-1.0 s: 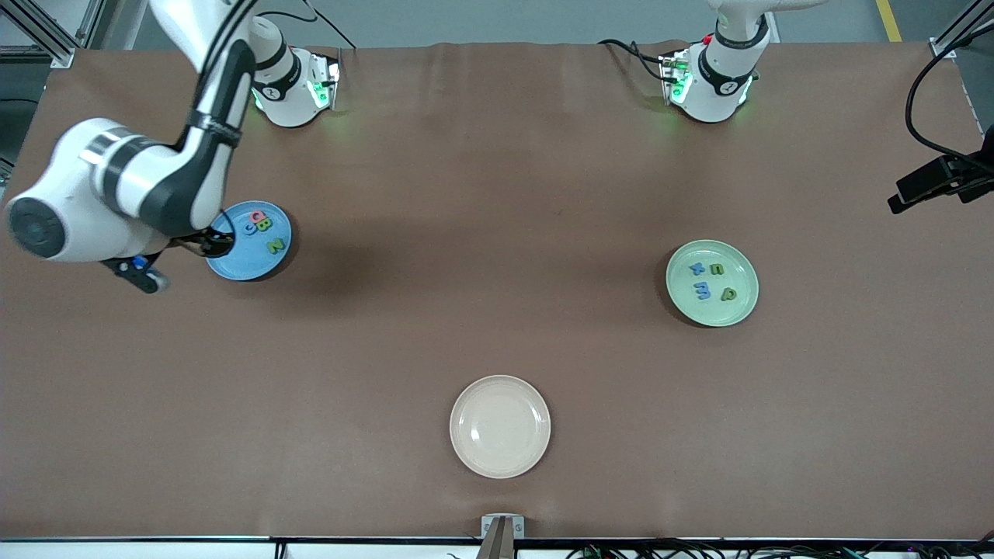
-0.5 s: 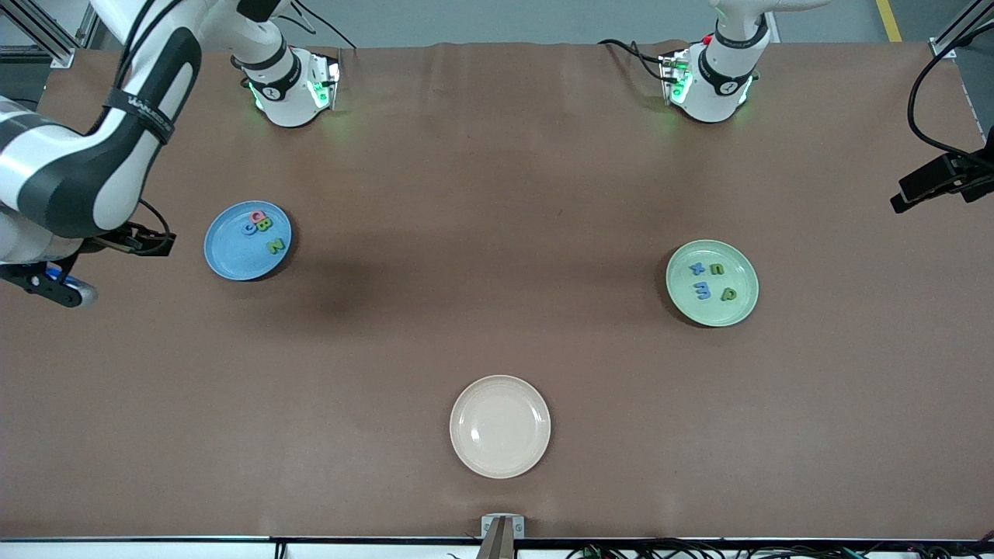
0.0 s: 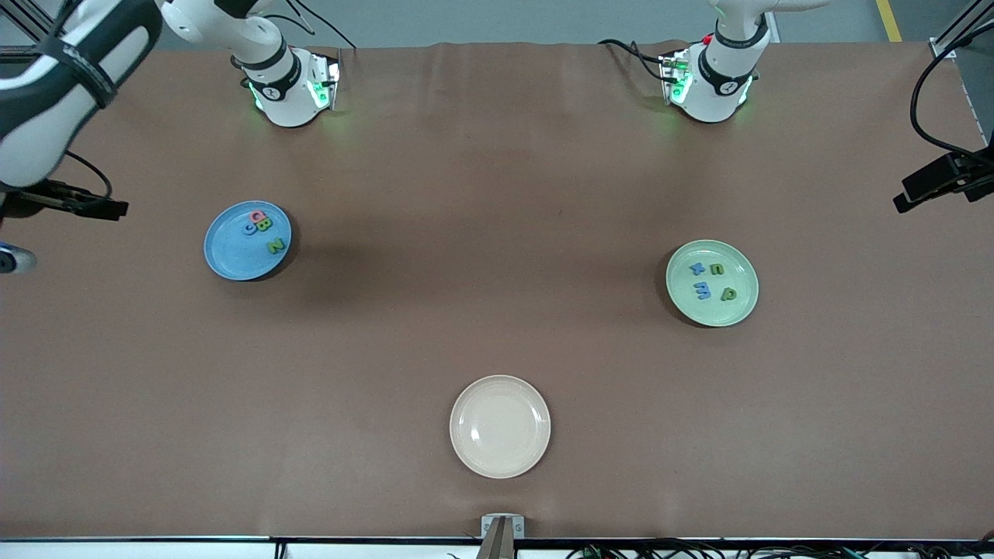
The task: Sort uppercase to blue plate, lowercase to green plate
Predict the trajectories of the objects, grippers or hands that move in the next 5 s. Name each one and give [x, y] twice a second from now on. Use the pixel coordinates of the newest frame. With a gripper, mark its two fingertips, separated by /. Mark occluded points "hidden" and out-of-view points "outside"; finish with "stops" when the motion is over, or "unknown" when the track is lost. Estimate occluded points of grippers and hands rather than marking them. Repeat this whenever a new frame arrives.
robot's left gripper: [900, 207]/[964, 196] [903, 207]/[967, 196] [909, 198]/[975, 188] [905, 190]/[972, 181] stops
robot's right gripper: [66, 190]/[124, 208] [82, 194]/[141, 208] [96, 204]/[146, 218] [87, 213]/[141, 224] [86, 209]/[138, 221] [91, 210]/[146, 219] [81, 210]/[135, 220] [86, 211]/[142, 219] [94, 211]/[151, 218] [88, 210]/[145, 218] [80, 210]/[138, 218]

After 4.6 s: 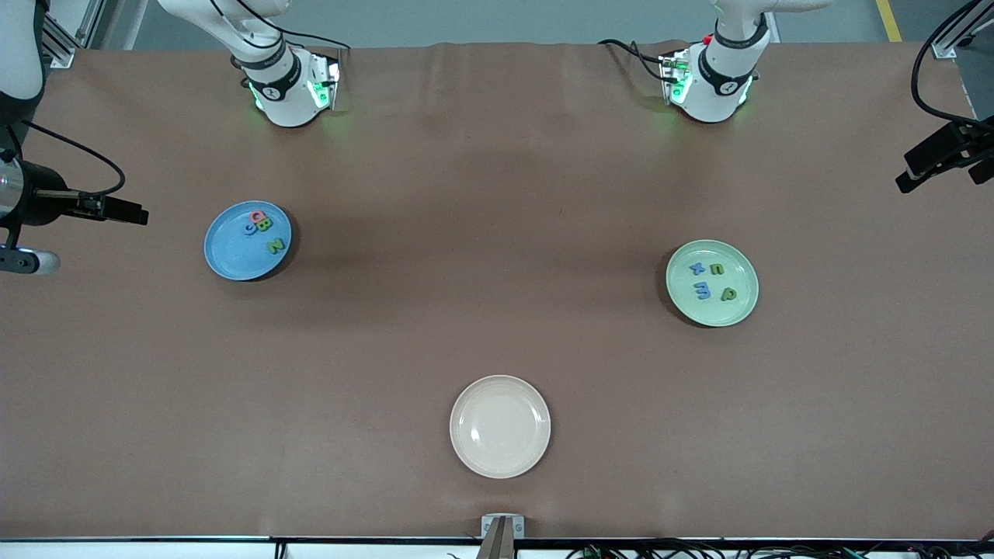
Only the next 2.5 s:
robot's right gripper: [88, 210]/[145, 218] [78, 210]/[136, 218] [49, 198]/[111, 206] [58, 191]/[120, 199] [61, 186]/[122, 193] [61, 179]/[121, 185]

